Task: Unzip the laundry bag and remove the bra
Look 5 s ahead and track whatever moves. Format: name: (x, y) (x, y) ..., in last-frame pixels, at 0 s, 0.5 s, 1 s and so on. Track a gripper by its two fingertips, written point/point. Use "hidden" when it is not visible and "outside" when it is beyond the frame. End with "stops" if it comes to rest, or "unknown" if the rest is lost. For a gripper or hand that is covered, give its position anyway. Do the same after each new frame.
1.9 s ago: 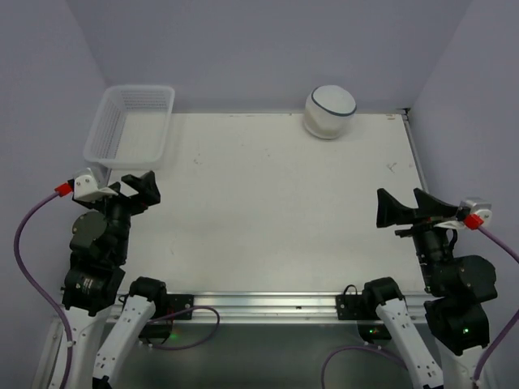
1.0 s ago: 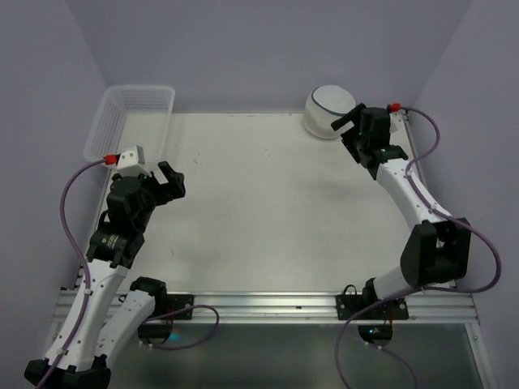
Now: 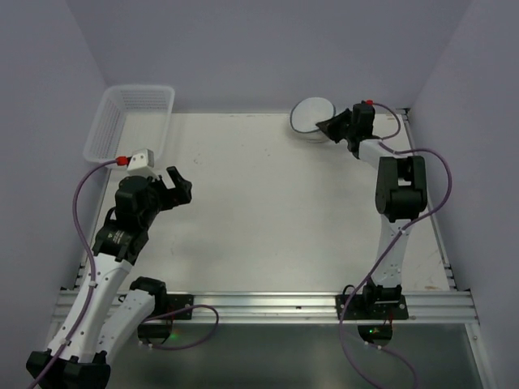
white mesh laundry bag with blue zipper: (314, 120) (274, 185) (290, 213) (292, 180) (290, 186) (291, 196) (292, 200) (287, 197) (267, 207) (253, 220) (253, 222)
robot's left gripper: (162, 189)/(190, 183) (175, 186)/(202, 184) (189, 192)/(213, 191) (192, 191)/(215, 187) (193, 190)/(215, 185) (199, 189)/(221, 186) (198, 188)/(219, 186) (197, 193)/(219, 191) (195, 187)/(219, 189) (205, 191)/(226, 196) (237, 174)/(252, 186)
robot's right gripper: (317, 125)/(318, 125) (274, 178)/(276, 179) (296, 214)/(296, 214) (295, 175)/(295, 175) (297, 223)/(301, 226) (306, 226)/(309, 227) (303, 204)/(311, 210) (300, 208)/(302, 210) (270, 201)/(271, 201) (275, 197)/(292, 195) (287, 201)/(306, 198)

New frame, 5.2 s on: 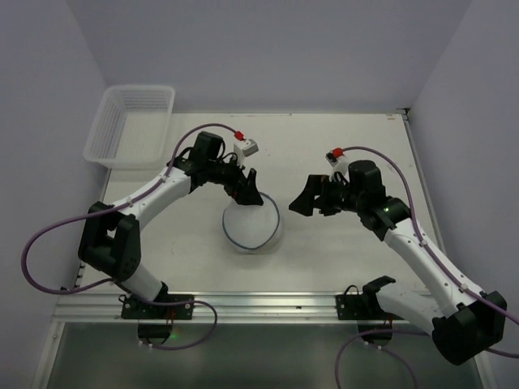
white mesh laundry bag with blue zipper: (253, 222) (251, 227) (241, 215) (226, 213) (226, 216) (232, 215) (242, 208) (241, 203) stops
robot's left gripper: (251, 189)/(263, 202) (255, 207)/(255, 208) (231, 190)/(231, 190) (203, 210)/(214, 191) (186, 217)/(209, 206) (217, 212)/(219, 212) (235, 195)/(235, 195) (234, 191)/(234, 191) stops
robot's right gripper: (290, 206)/(310, 203) (291, 205)/(311, 203) (292, 204)/(311, 202) (284, 210)/(301, 210) (264, 223)/(279, 223) (259, 226)/(274, 223) (251, 232)/(264, 224) (247, 228)/(254, 225) (247, 225)/(254, 222) (247, 221)/(251, 220) (256, 219)/(256, 219)

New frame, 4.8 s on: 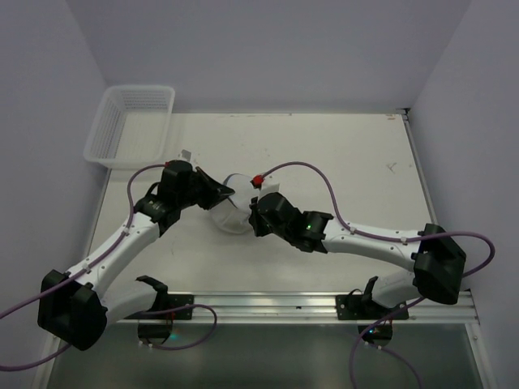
white mesh laundry bag with blue zipper: (238, 203) (242, 206) (258, 197) (257, 197) (256, 197) (258, 199) (251, 195) (248, 197) (247, 199) (253, 195) (253, 193)
robot's left gripper: (233, 191)/(233, 191) (231, 193)/(231, 193) (230, 179)/(249, 169) (218, 199)/(236, 185) (233, 199)/(234, 198) (237, 192)/(237, 192) (230, 172)/(250, 163) (209, 202)/(228, 186) (225, 202)/(225, 202) (230, 193)/(230, 193) (225, 172)/(247, 165)
robot's right gripper: (251, 219)/(251, 219) (271, 225)/(271, 225) (272, 225)/(272, 225) (243, 219)/(243, 219) (239, 217)/(239, 217) (280, 221)/(281, 221) (251, 220)/(251, 220) (235, 214)/(235, 214) (235, 218)/(235, 218) (275, 221)/(275, 221) (242, 216)/(243, 216)

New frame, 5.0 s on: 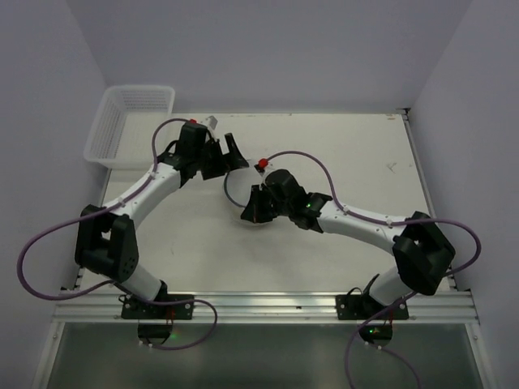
robot's left gripper: (225, 172)/(247, 165) (211, 197)/(231, 185) (230, 189)/(236, 184) (240, 188)/(240, 188) (241, 194)/(241, 194) (239, 195)/(239, 195) (231, 192)/(231, 192) (226, 173)/(240, 168) (223, 197)/(240, 185) (240, 196)/(240, 196) (234, 202)/(234, 202)
robot's right gripper: (242, 216)/(243, 216) (250, 213)/(271, 207) (251, 215)/(272, 210) (244, 221)/(262, 217) (244, 209)/(258, 207) (251, 206)/(255, 205) (270, 208)/(270, 208) (270, 210)/(270, 210) (241, 217)/(242, 217) (241, 216)/(241, 216) (274, 215)/(274, 215)

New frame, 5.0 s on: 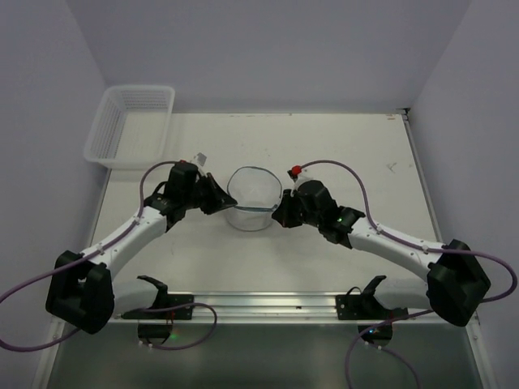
robot's left gripper: (234, 202)/(234, 202) (214, 217)/(231, 206) (215, 184)/(233, 179) (223, 176)/(237, 174) (234, 176)/(234, 176) (233, 165)/(233, 165) (254, 168)/(257, 168) (305, 195)/(317, 199) (249, 157)/(274, 156) (245, 179)/(268, 178) (241, 179)/(264, 178)
robot's right gripper: (274, 215)/(274, 215) (272, 214)/(290, 210) (279, 203)/(304, 196) (282, 205)/(307, 200) (282, 207)/(307, 202) (281, 207)/(306, 202) (296, 194)/(322, 193) (319, 194)/(344, 198) (316, 197)/(341, 201) (310, 200)/(336, 203) (307, 201)/(333, 203)

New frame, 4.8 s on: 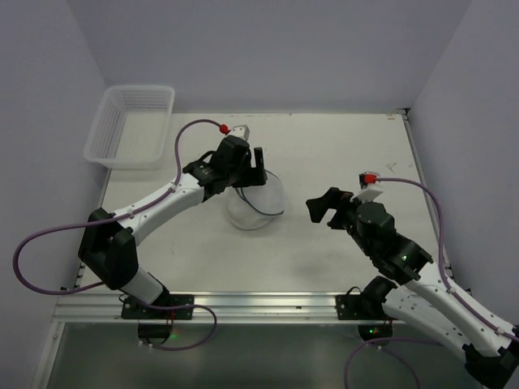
white mesh laundry bag with blue zipper: (255, 197) (255, 197) (257, 197) (269, 201) (273, 203) (273, 204) stops
robot's left gripper: (242, 178)/(265, 177) (238, 179)/(261, 177) (261, 184)/(280, 182) (306, 206)/(326, 208) (261, 170)/(285, 169) (234, 199)/(255, 197) (229, 204)/(250, 202) (230, 197)/(252, 194) (237, 185)/(259, 183) (246, 200)/(266, 198) (257, 198)/(257, 198)
robot's right gripper: (308, 201)/(334, 203) (306, 201)/(332, 203) (309, 198)/(334, 201) (339, 191)/(362, 198) (306, 194)/(332, 201) (271, 197)/(295, 205) (270, 204)/(278, 206) (277, 194)/(277, 194) (274, 196)/(274, 196) (272, 199)/(272, 199) (273, 202)/(274, 202)

